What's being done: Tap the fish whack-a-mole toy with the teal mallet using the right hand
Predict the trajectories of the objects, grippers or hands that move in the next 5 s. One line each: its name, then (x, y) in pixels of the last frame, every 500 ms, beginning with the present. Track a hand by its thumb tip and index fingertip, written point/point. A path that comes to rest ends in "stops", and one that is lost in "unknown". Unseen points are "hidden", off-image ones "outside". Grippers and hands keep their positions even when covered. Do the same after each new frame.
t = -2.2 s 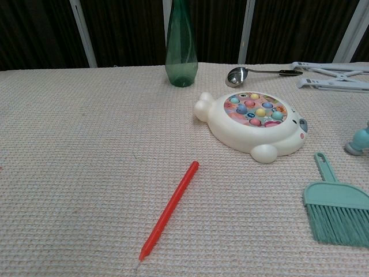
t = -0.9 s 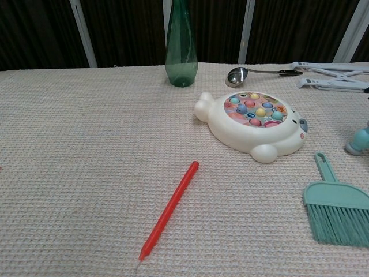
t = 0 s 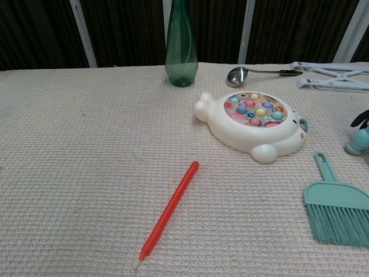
teal toy mallet: (361, 140) (361, 140) (361, 140) (361, 138) (361, 133) (357, 116) (336, 90) (300, 81) (291, 98) (292, 94) (283, 92)
right robot hand: (368, 137)/(352, 126) (368, 143)/(357, 133) (368, 145)/(361, 136) (367, 146)/(363, 138) (364, 143)/(362, 138) (360, 127)/(356, 126) (339, 99)/(331, 103) (300, 88)/(292, 91) (293, 102)/(285, 106) (294, 98)/(286, 103) (285, 96)/(278, 101)

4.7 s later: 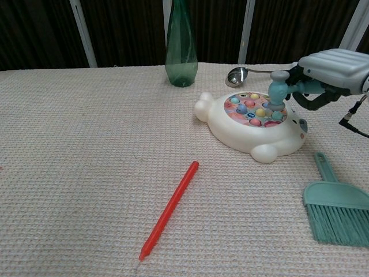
teal toy mallet: (293, 89) (278, 94) (281, 94) (317, 83) (345, 103) (351, 123) (354, 127) (355, 128) (356, 128) stops
right robot hand: (294, 95)/(287, 99) (281, 97)/(275, 102) (284, 98)/(277, 104) (318, 89)/(310, 94) (351, 108)/(343, 114) (359, 128)/(352, 133) (361, 133)/(355, 137) (364, 135)/(358, 139) (365, 136)/(358, 139) (367, 135)/(357, 134) (368, 130)/(355, 118)

